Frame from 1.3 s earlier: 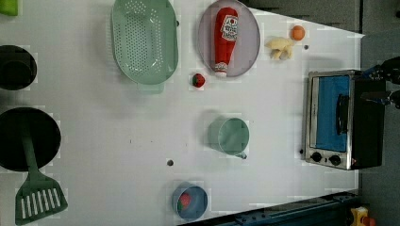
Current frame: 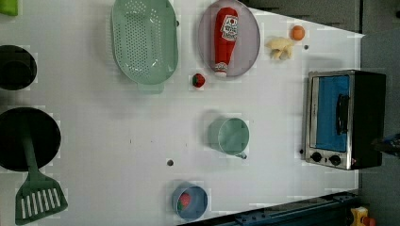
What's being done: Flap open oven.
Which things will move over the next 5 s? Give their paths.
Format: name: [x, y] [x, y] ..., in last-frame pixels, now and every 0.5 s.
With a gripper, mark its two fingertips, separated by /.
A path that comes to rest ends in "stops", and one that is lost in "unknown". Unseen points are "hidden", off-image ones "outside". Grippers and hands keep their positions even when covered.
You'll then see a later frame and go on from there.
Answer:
blue oven door with black handle: [332, 114] [332, 114] [332, 114] [332, 114] [332, 114] [329, 114] [322, 113] [315, 113] [298, 112] stops
robot gripper: [372, 142]/[374, 147] [372, 129]/[375, 133] [373, 116]/[375, 119] [364, 113]/[366, 116] [352, 113]/[353, 117] [340, 113]/[340, 118] [324, 113]/[325, 117] [309, 112]/[309, 116] [284, 112]/[284, 116] [288, 109]/[288, 114] outside

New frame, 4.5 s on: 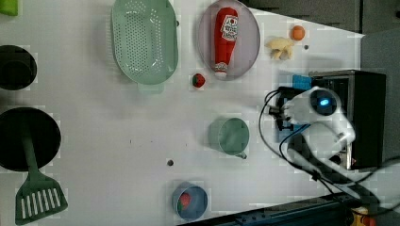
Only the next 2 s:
robot gripper: [288, 109]/[288, 114] outside outside [391, 111]/[394, 118] [369, 114]/[373, 120]

